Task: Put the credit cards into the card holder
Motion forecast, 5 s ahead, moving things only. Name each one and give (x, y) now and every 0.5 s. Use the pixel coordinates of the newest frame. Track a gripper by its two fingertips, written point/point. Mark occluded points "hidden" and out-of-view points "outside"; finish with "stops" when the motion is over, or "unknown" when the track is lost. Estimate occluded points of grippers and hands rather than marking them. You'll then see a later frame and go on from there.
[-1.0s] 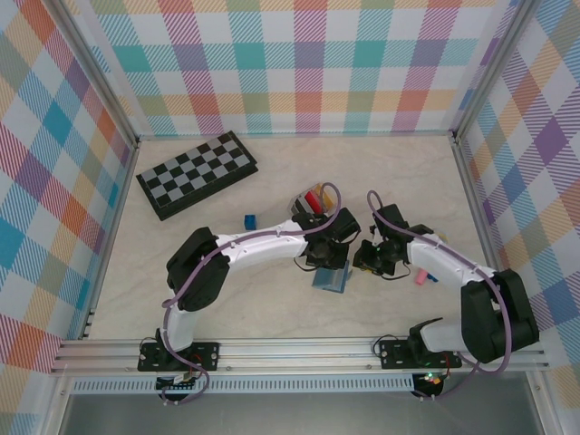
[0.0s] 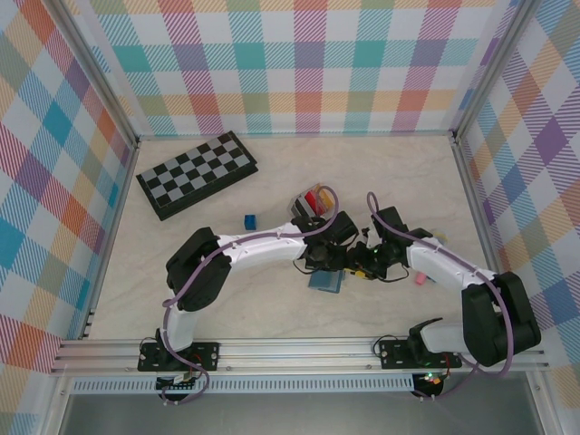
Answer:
robot's left gripper: (332, 265)/(332, 265) (330, 265)/(330, 265) (330, 265)/(330, 265) (330, 265)/(330, 265) (323, 268)/(339, 264) (304, 260)/(319, 256) (304, 273)/(317, 271) (311, 272)/(320, 271) stops
robot's right gripper: (343, 267)/(351, 272) (342, 271)/(347, 273) (347, 273)/(352, 276) (351, 274)/(351, 275) (352, 273)/(352, 273) (346, 268)/(346, 268) (343, 266)/(343, 266) (335, 267)/(335, 267) (330, 269)/(330, 269) stops

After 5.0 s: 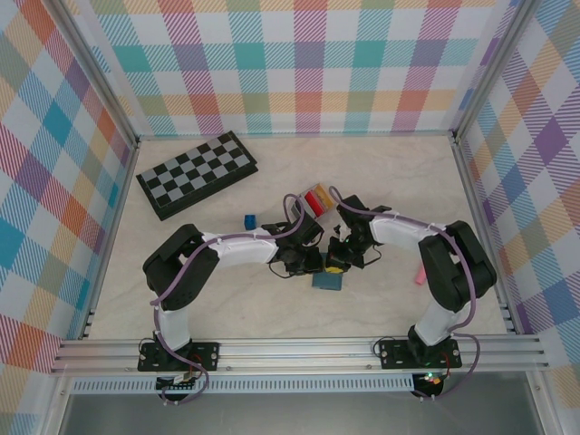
robot's left gripper: (314, 271)/(319, 271) (314, 271)/(318, 271) (314, 271)/(318, 270) (314, 271)/(318, 270) (314, 271)/(318, 271) (314, 271)/(318, 271) (314, 271)/(318, 271) (309, 270)/(317, 269) (238, 223)/(269, 216) (165, 231)/(198, 220) (179, 218)/(211, 214)
robot's right gripper: (329, 269)/(329, 269) (329, 268)/(329, 268) (331, 266)/(331, 266) (329, 266)/(329, 266) (328, 268)/(328, 268) (329, 268)/(329, 268) (328, 269)/(328, 269) (325, 266)/(331, 267) (384, 209)/(414, 214) (387, 213)/(415, 214) (382, 212)/(412, 212)

